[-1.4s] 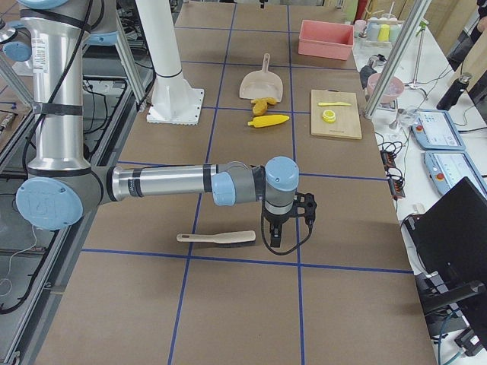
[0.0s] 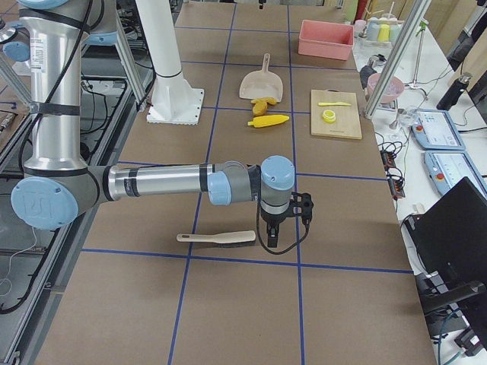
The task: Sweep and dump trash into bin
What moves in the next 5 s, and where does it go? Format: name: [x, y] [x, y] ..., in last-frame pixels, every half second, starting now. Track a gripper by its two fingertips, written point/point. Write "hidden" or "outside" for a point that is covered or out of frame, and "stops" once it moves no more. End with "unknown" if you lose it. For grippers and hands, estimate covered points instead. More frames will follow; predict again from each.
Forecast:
robot's left gripper: [262, 6]/[259, 12] [262, 5]/[259, 11] [258, 5]/[256, 11] [262, 5]/[260, 9] [276, 2]/[275, 7] [288, 7]/[284, 13] [287, 20]/[279, 25] [284, 44]/[271, 47] [270, 57]/[255, 57] stops
robot's right gripper: [272, 218]/[272, 243] [272, 219]/[271, 244] [269, 223]/[268, 249] [268, 227]/[267, 252] [270, 216]/[268, 242] [249, 206]/[246, 231] [218, 211]/[217, 236] [204, 220]/[205, 244] [203, 228]/[205, 251] [202, 227]/[204, 250] [197, 228]/[199, 250]

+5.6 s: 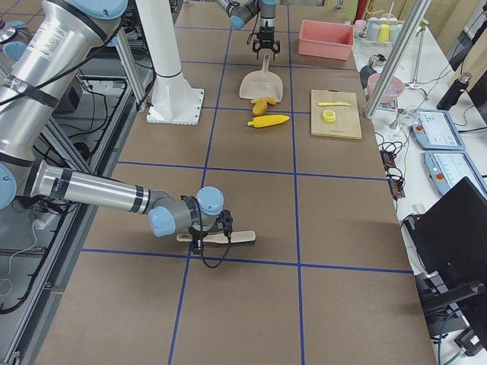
beige hand brush: [218, 239] [231, 223] [243, 207] [256, 191] [272, 163] [281, 139] [265, 129] [256, 126] [254, 125] [254, 120] [255, 115]
robot's right gripper: [193, 231]/[195, 251] [194, 239]/[194, 245] [206, 220]/[207, 226] [230, 195]/[231, 201] [254, 164]/[255, 169] [260, 139]/[260, 144] [243, 127]/[243, 131] [234, 125]/[233, 129] [235, 126]/[235, 130] [238, 120]/[238, 124] [237, 115]/[237, 118]

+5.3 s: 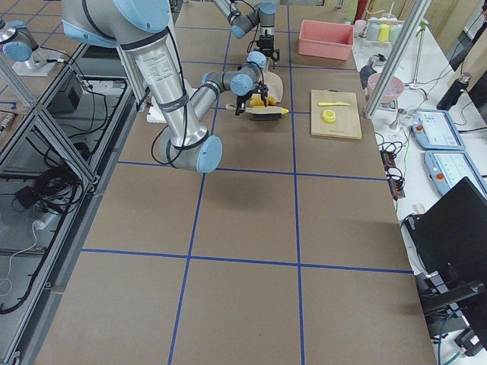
beige hand brush: [256, 112] [254, 106] [254, 99] [255, 93] [256, 89] [257, 89] [256, 103] [252, 115] [244, 121] [249, 115] [251, 109]
yellow corn cob: [269, 112] [267, 106] [267, 101] [265, 102] [262, 105] [260, 107] [258, 110] [257, 112] [257, 112] [257, 110] [258, 107]
tan ginger root: [266, 100] [266, 95] [266, 90] stops
brown potato: [257, 102] [256, 96] [256, 90] [256, 88] [257, 87] stops
robot's right gripper: [236, 111]/[236, 115] [235, 106]/[235, 110] [236, 98]/[235, 102] [236, 91]/[236, 95] [238, 82]/[237, 86] [240, 81]/[239, 85] [243, 92]/[243, 96] [228, 115]/[228, 119] [224, 119]/[224, 123] [231, 114]/[230, 117] [232, 106]/[231, 110]

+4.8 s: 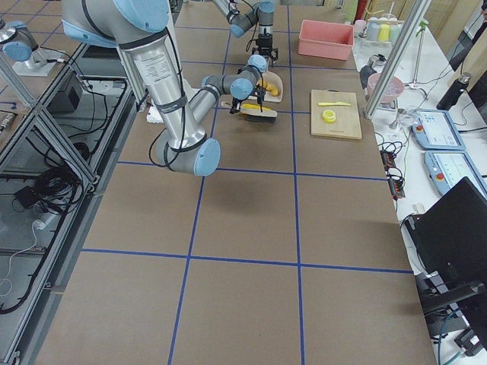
beige hand brush: [251, 112] [251, 107] [251, 103] [249, 99] [247, 96] [247, 93] [248, 89] [248, 86] [249, 86] [249, 90] [250, 93]
yellow corn cob: [257, 109] [259, 104] [259, 99] [260, 97] [261, 96] [261, 94] [262, 92] stops
robot's right gripper: [231, 109]/[231, 113] [232, 104]/[231, 108] [231, 101]/[230, 105] [228, 99]/[227, 103] [228, 93]/[227, 98] [228, 90]/[227, 95] [230, 86]/[229, 90] [231, 82]/[231, 86] [232, 81]/[231, 85] [233, 86]/[232, 90] [233, 90]/[232, 94]

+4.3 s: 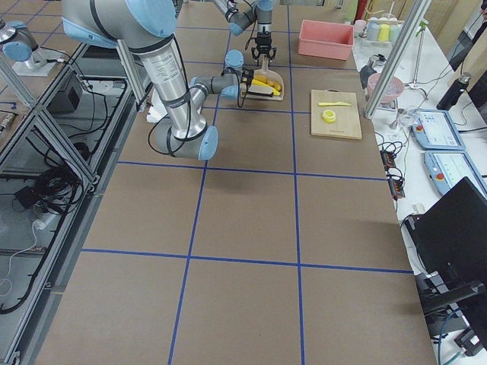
beige hand brush: [249, 89] [249, 92] [250, 95] [250, 99] [249, 104] [246, 109] [243, 116] [241, 123] [244, 135] [244, 154] [241, 176]
beige dustpan: [263, 81] [263, 81] [263, 81] [263, 81] [263, 81] [264, 80] [264, 78] [265, 77] [267, 72] [274, 57] [285, 35]
yellow corn cob: [263, 88] [263, 88] [263, 89] [263, 89] [263, 89] [263, 88] [263, 87] [264, 86] [267, 79] [275, 62] [287, 38]
tan ginger root: [271, 84] [271, 84] [271, 84] [271, 84] [271, 84] [271, 83] [272, 81] [273, 80] [275, 74] [281, 58] [289, 34]
brown potato: [259, 79] [258, 79] [258, 79] [258, 79] [257, 79] [257, 78] [258, 77] [258, 76] [260, 71] [267, 56] [277, 35]
robot's left gripper: [267, 69]/[257, 69] [267, 69]/[258, 69] [266, 69]/[259, 69] [265, 69]/[260, 69] [265, 69]/[260, 69] [265, 68]/[260, 68] [265, 66]/[260, 66] [265, 65]/[259, 65] [264, 63]/[259, 63] [270, 52]/[265, 52] [277, 28]/[272, 29]
robot's right gripper: [232, 84]/[231, 89] [234, 88]/[233, 93] [232, 92]/[231, 96] [232, 94]/[231, 98] [230, 101]/[229, 105] [227, 109]/[226, 113] [223, 116]/[223, 120] [220, 122]/[220, 126] [220, 133]/[220, 136] [224, 155]/[224, 159] [219, 183]/[219, 188]

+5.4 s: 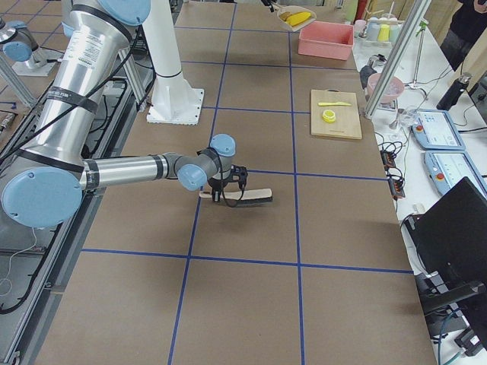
beige hand brush: [238, 196] [231, 202] [228, 205] stops
beige dustpan: [294, 15] [299, 12] [303, 10] [308, 9] [312, 8] [314, 6] [311, 15] [301, 40] [288, 54] [275, 64] [262, 74]
yellow corn cob: [298, 17] [302, 14] [306, 15] [310, 17] [315, 21] [319, 35] [321, 43] stops
tan ginger root: [297, 13] [301, 10] [308, 12] [316, 17] [324, 23] [332, 34] [337, 41] stops
brown potato: [286, 16] [292, 12] [298, 12] [305, 16] [312, 19] hidden hidden hidden hidden hidden hidden
robot's left gripper: [275, 13]/[272, 15] [277, 5]/[274, 7] [284, 2]/[281, 4] outside outside outside outside [298, 23]/[293, 24] [274, 57]/[268, 57] [265, 60]/[259, 60] [264, 62]/[259, 62]
robot's right gripper: [215, 197]/[214, 202] [207, 198]/[207, 204] [203, 205]/[203, 210] [202, 206]/[202, 212] [204, 196]/[202, 215] [208, 192]/[207, 212] [218, 197]/[216, 217] [239, 205]/[238, 228] [259, 206]/[257, 229] [259, 216]/[254, 241] [259, 218]/[254, 243]

